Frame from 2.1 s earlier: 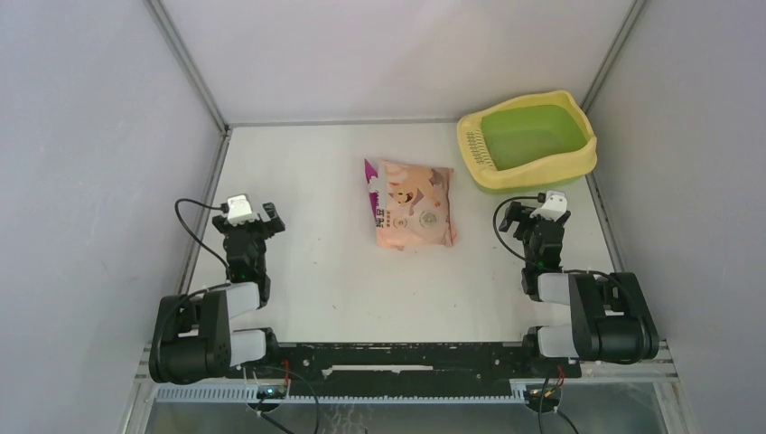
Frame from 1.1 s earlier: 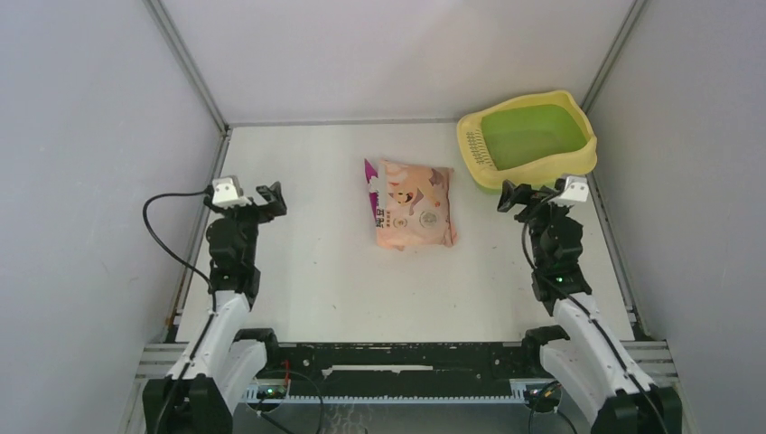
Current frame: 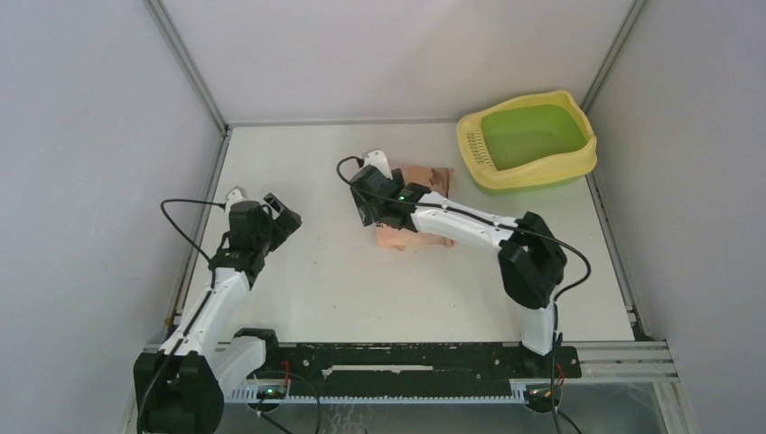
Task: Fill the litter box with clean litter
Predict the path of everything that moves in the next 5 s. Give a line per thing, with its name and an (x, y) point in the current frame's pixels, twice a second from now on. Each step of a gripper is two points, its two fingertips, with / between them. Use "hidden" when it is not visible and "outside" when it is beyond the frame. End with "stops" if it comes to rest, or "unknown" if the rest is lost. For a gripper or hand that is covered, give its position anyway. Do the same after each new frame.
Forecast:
peach cat litter bag: (414, 205) (423, 203) stops
magenta plastic scoop: hidden hidden (377, 193) (377, 193) (376, 193) (364, 194) (347, 196) (323, 210) (315, 212) stops
robot's left gripper: (274, 237)/(297, 216) (284, 240)/(303, 218) (297, 237)/(317, 217) (352, 201)/(374, 188) (360, 208)/(382, 199) (359, 213)/(385, 205) (343, 213)/(348, 212) (307, 237)/(323, 232) (303, 225)/(330, 214) (298, 231)/(329, 219) (295, 233)/(326, 220)
robot's right gripper: (371, 212)/(397, 202) (384, 219)/(394, 215) (420, 220)/(420, 220) (426, 216)/(441, 214) (436, 225)/(454, 224) (448, 226)/(466, 226) (457, 224)/(475, 225) (442, 222)/(461, 221) (403, 220)/(423, 212) (428, 223)/(436, 220) (423, 214)/(423, 214)

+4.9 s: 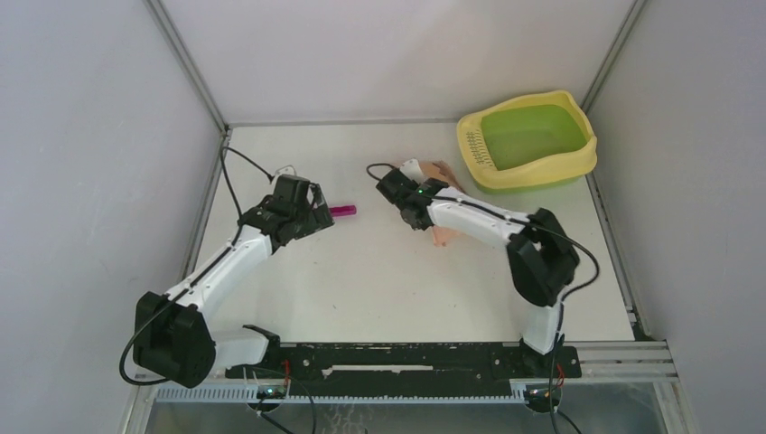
peach cat litter bag: (429, 200) (421, 202) (414, 204) (413, 229) (412, 238) stops
metal bag clip: hidden hidden (402, 162) (403, 194) (403, 207) (402, 206) (402, 206) (402, 206) (402, 206) (416, 197) (442, 203)
robot's right gripper: (430, 217)/(430, 217) (417, 202)/(417, 202) (420, 190)/(420, 190) (433, 253)/(433, 253) (418, 242)/(429, 240) (411, 210)/(434, 204) (404, 204)/(425, 198) (402, 197)/(419, 191) (410, 195)/(410, 195) (413, 191)/(413, 191) (453, 182)/(453, 182)

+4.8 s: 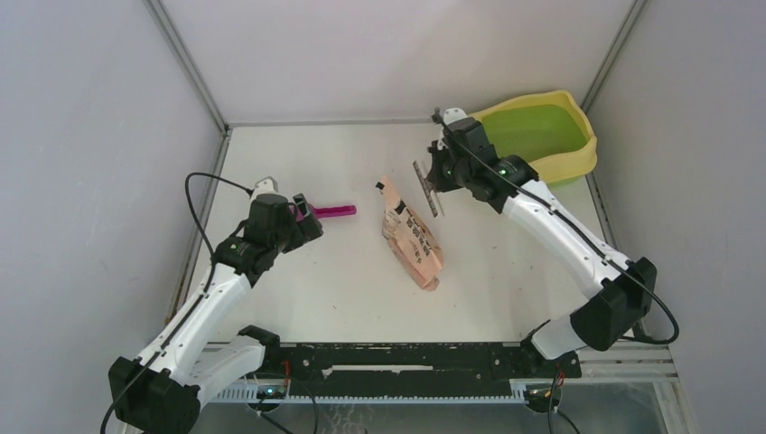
metal bag clip: (427, 188) (463, 224) (481, 234) (499, 239) (516, 240) hidden hidden hidden hidden (522, 241) (522, 241)
robot's left gripper: (288, 238)/(318, 224) (294, 242)/(323, 229) (306, 258)/(335, 246) (309, 255)/(337, 244) (310, 257)/(339, 246) (309, 251)/(338, 241) (326, 263)/(354, 254) (321, 257)/(347, 245) (341, 230)/(368, 220) (337, 228)/(364, 217) (334, 231)/(361, 220)
robot's right gripper: (433, 177)/(433, 177) (467, 222)/(467, 222) (483, 232)/(483, 232) (517, 232)/(517, 232) (505, 239)/(522, 244) (472, 241)/(501, 243) (460, 290)/(486, 284) (440, 244)/(467, 236) (422, 232)/(444, 222) (418, 278)/(442, 279) (416, 267)/(434, 273)

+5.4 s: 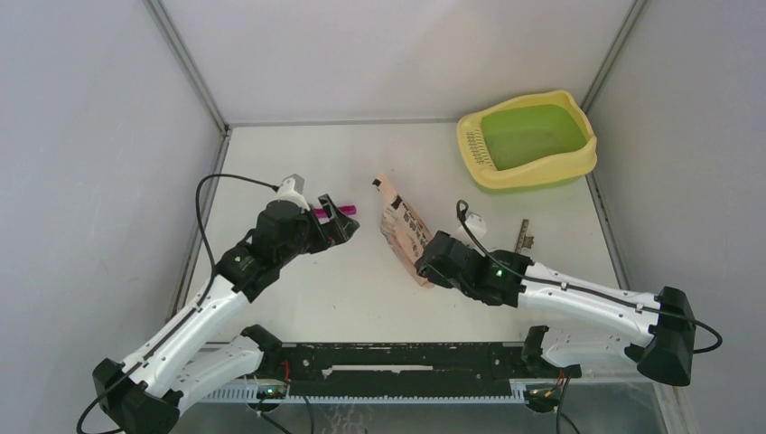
peach cat litter bag: (408, 234) (409, 231) (408, 228) (405, 229) (401, 231) (397, 233) (393, 235) (396, 234) (406, 237) stops
robot's left gripper: (328, 232)/(356, 223) (327, 237)/(355, 230) (328, 239)/(356, 233) (363, 248)/(384, 240) (368, 256)/(389, 242) (366, 253)/(388, 237) (375, 237)/(378, 234) (381, 208)/(385, 206) (396, 187)/(401, 187) (397, 201)/(402, 201) (398, 200)/(403, 200)
robot's right gripper: (418, 262)/(429, 267) (436, 254)/(443, 259) (428, 245)/(428, 245) (424, 253)/(424, 253) (420, 253)/(420, 253) (415, 261)/(415, 261) (403, 272)/(403, 273) (414, 256)/(428, 260) (442, 244)/(461, 245) (401, 247)/(428, 230) (385, 238)/(411, 220)

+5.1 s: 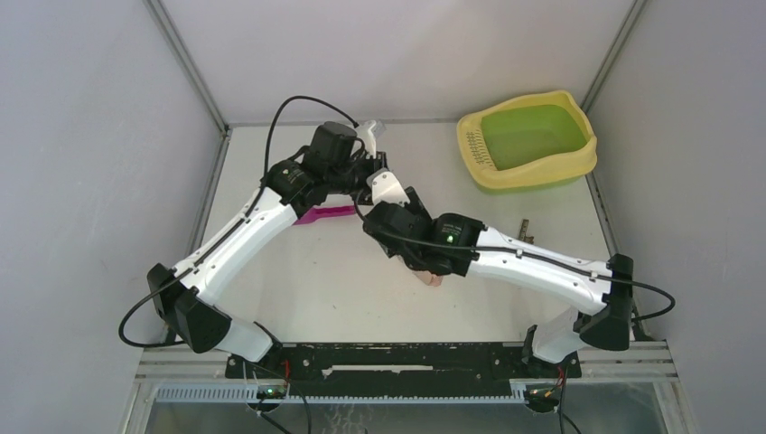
peach cat litter bag: (409, 239) (408, 235) (400, 235) (398, 250) (400, 277) (400, 279) (398, 276) (389, 277) (381, 283) (376, 284) (382, 272)
robot's left gripper: (397, 199)/(402, 199) (342, 169)/(350, 166) (311, 188)/(320, 184) (300, 192)/(311, 188) (307, 195)/(317, 190) (310, 201)/(320, 196) (312, 202)/(322, 198) (311, 209)/(320, 205) (312, 212)/(322, 208) (312, 217)/(322, 213) (312, 222)/(322, 218)
robot's right gripper: (391, 230)/(414, 216) (420, 208)/(420, 208) (408, 182)/(408, 182) (405, 204)/(414, 185) (465, 165)/(500, 163) (459, 257)/(478, 277) (435, 258)/(451, 277) (426, 270)/(438, 288) (417, 286)/(432, 304) (405, 298)/(422, 312) (410, 291)/(416, 298)

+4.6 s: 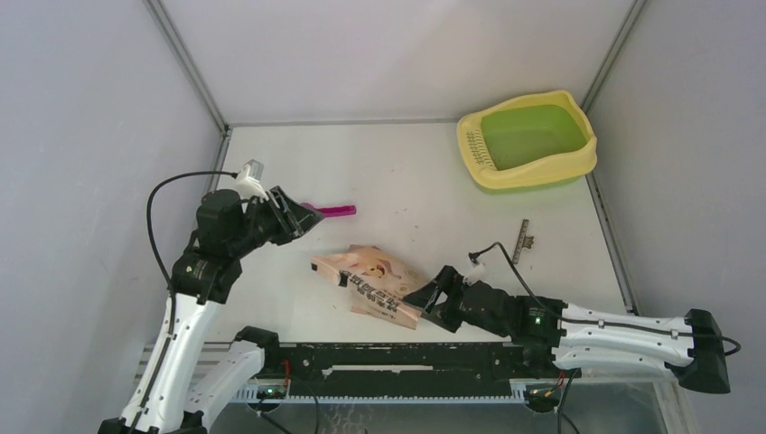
peach cat litter bag: (375, 284) (385, 268) (395, 249) (395, 250) (394, 252) (394, 252) (393, 250) (390, 252) (388, 255) (387, 261) (388, 273)
robot's left gripper: (312, 218)/(321, 214) (313, 222)/(322, 218) (319, 220)/(329, 215) (318, 215)/(329, 210) (339, 228)/(350, 224) (331, 237)/(342, 232) (329, 240)/(342, 235) (339, 240)/(352, 236) stops
robot's right gripper: (404, 300)/(420, 312) (414, 288)/(416, 291) (446, 236)/(446, 236) (436, 220)/(436, 220) (460, 256)/(460, 256) (453, 262)/(461, 265) (437, 259)/(455, 264) (431, 246)/(448, 246) (427, 260)/(440, 257) (422, 269)/(433, 269) (421, 280)/(426, 284)

